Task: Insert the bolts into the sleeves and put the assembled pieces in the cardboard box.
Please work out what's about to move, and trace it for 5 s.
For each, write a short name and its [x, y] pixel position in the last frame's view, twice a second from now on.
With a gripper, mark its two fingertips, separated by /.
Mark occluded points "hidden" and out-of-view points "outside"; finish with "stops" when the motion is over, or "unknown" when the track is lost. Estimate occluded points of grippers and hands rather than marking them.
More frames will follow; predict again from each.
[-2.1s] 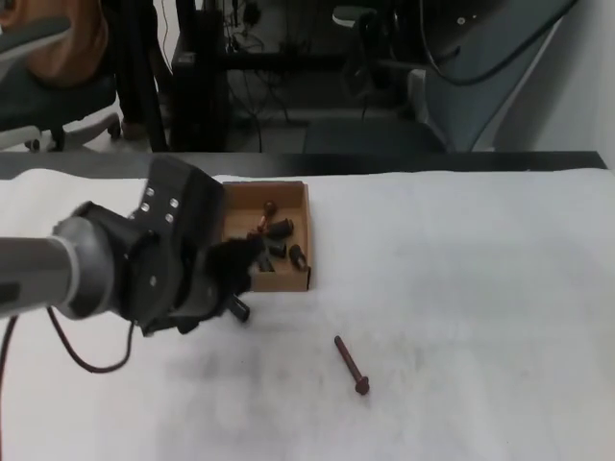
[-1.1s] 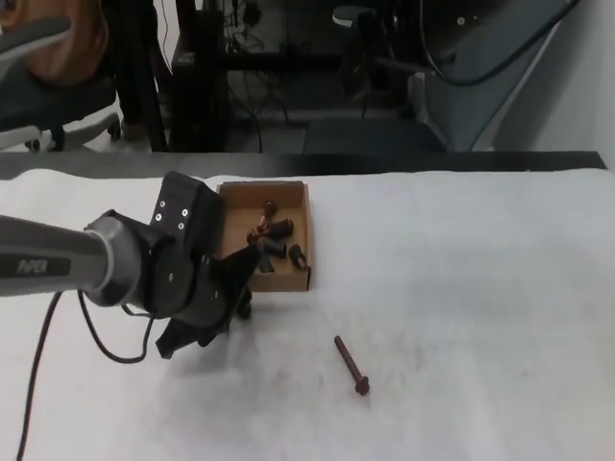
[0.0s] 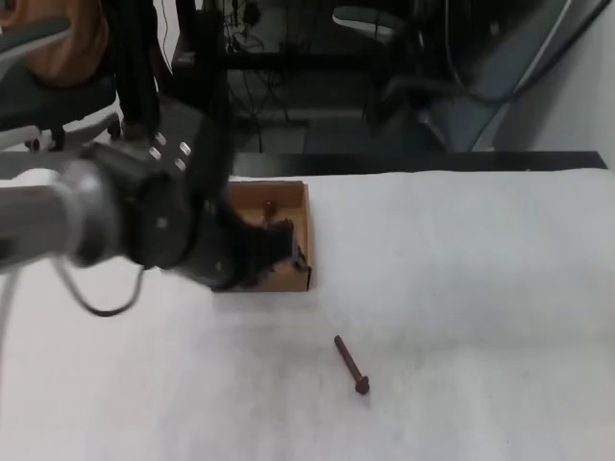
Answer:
black cylindrical sleeve: [285, 241] [190, 204] [200, 276] [200, 275] [201, 275] [201, 274] [194, 271] [161, 257] [123, 243] [84, 229] [75, 226]
long rusty bolt: [353, 366] [353, 366] [353, 366] [363, 370] [381, 358] [310, 392] [309, 419] [309, 419] [309, 419] [309, 419] [307, 412]
left gripper: [286, 228]/[286, 250] [185, 200]/[200, 217] [191, 272]/[208, 286] [191, 271]/[208, 285] [192, 271]/[208, 285] [192, 271]/[209, 285] [185, 267]/[203, 281] [151, 251]/[171, 267] [110, 236]/[134, 254] [68, 221]/[96, 240] [59, 220]/[88, 239]
right gripper: [369, 108]/[379, 131] [346, 271]/[370, 299] [342, 342]/[370, 384] [374, 359]/[374, 387] [391, 349]/[392, 369] [329, 364]/[337, 393] [313, 342]/[345, 393] [287, 340]/[365, 413] [295, 358]/[357, 432] [302, 376]/[349, 451] [311, 390]/[333, 425]

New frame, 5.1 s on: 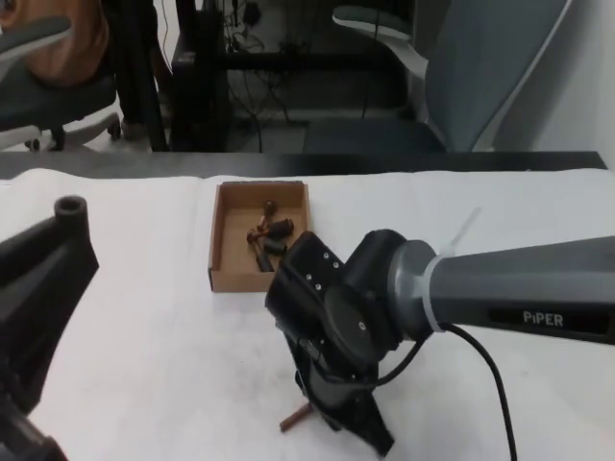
black cylindrical sleeve: [75, 227] [187, 337] [232, 326] [277, 315] [286, 311] [281, 313] [280, 316] [278, 320] [278, 331] [287, 346] [297, 353]
long rusty bolt: [307, 410] [320, 203] [306, 223] [291, 243] [286, 243] [283, 248] [282, 261] [281, 274] [274, 303] [281, 330] [298, 356]
left gripper: [59, 220]/[87, 239] [178, 328]/[195, 350] [223, 318]/[240, 337] [268, 308]/[285, 325] [275, 308]/[293, 323] [271, 310]/[289, 324] [269, 313]/[288, 326] [268, 315]/[287, 328] [270, 327]/[287, 338] [277, 341]/[296, 352] [287, 343]/[307, 354]
right gripper: [312, 393]/[330, 418] [312, 165]/[323, 181] [306, 180]/[303, 196] [300, 194]/[284, 212] [299, 196]/[279, 213] [298, 201]/[275, 219] [295, 217]/[271, 233] [293, 234]/[269, 247] [280, 263]/[257, 284] [279, 286]/[256, 315] [292, 272]/[264, 317]

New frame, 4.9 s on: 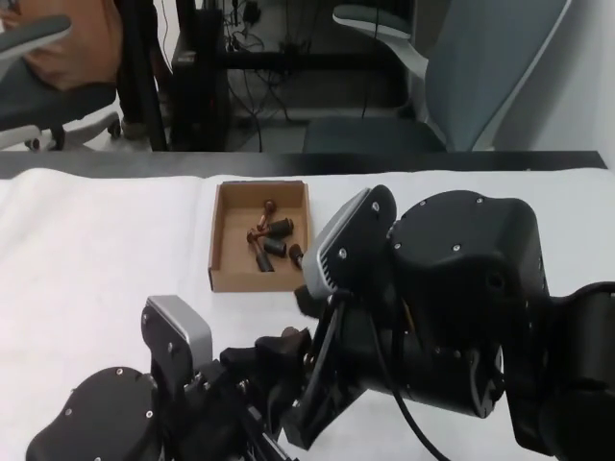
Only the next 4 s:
black cylindrical sleeve: [297, 354] [297, 349] [256, 165] [232, 206] [241, 236] [249, 260] stops
long rusty bolt: [298, 357] [298, 350] [256, 165] [232, 210] [244, 236] [254, 257] stops
left gripper: [287, 345]/[307, 355] [284, 336]/[307, 349] [248, 161]/[265, 173] [229, 197]/[244, 206] [225, 147]/[241, 163] [222, 108]/[238, 130] outside outside [36, 358]/[49, 365]
right gripper: [298, 293]/[259, 344] [267, 189]/[281, 211] [445, 90]/[461, 100] [460, 116]/[475, 127] [481, 139]/[489, 158] [497, 158]/[500, 183] outside [577, 349]/[566, 360] [587, 397]/[580, 413]

